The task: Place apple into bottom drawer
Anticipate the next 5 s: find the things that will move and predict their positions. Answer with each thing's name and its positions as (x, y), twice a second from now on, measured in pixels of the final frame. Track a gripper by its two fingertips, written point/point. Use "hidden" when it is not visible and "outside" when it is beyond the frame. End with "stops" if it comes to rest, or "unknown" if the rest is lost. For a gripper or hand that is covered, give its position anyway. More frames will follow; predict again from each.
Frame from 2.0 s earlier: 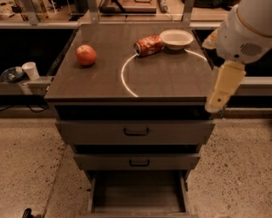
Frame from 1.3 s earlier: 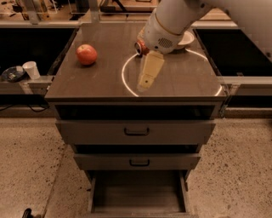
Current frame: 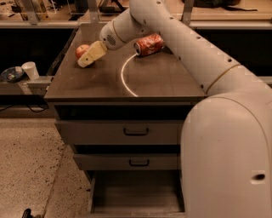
red apple: (86, 55) (86, 55) (86, 55) (85, 56) (84, 59) (86, 60) (90, 61) (111, 77) (122, 101) (127, 123) (131, 131)
robot gripper: (85, 48)/(79, 64) (81, 48)/(73, 65) (80, 47)/(70, 66) (79, 46)/(68, 63) (79, 47)/(70, 62) (79, 49)/(73, 62) (79, 49)/(78, 65) (100, 65)/(101, 85) (109, 90)/(113, 113) (114, 113)/(119, 136) (119, 120)/(122, 144)

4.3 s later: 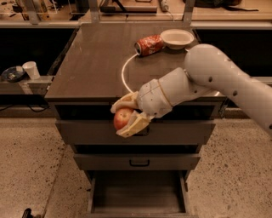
red apple: (125, 120) (130, 128) (148, 155) (163, 166) (167, 172) (166, 176) (167, 184) (161, 186) (151, 194) (140, 200) (129, 198)
robot gripper: (112, 110)/(118, 133) (117, 118)/(121, 141) (137, 143)/(139, 167) (153, 154)/(154, 178) (157, 160)/(158, 184) (158, 165)/(156, 187) (161, 172)/(156, 192) (155, 175)/(152, 194) (146, 184)/(143, 201) (136, 191)/(133, 207) (125, 189)/(122, 204)

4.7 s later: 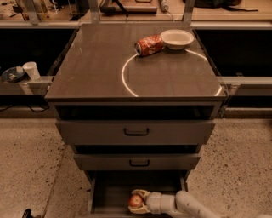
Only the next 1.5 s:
red apple: (136, 201) (125, 196) (117, 194) (116, 195)
robot gripper: (132, 192)/(129, 208) (121, 187)/(119, 203) (113, 186)/(111, 200) (112, 188)/(110, 202)

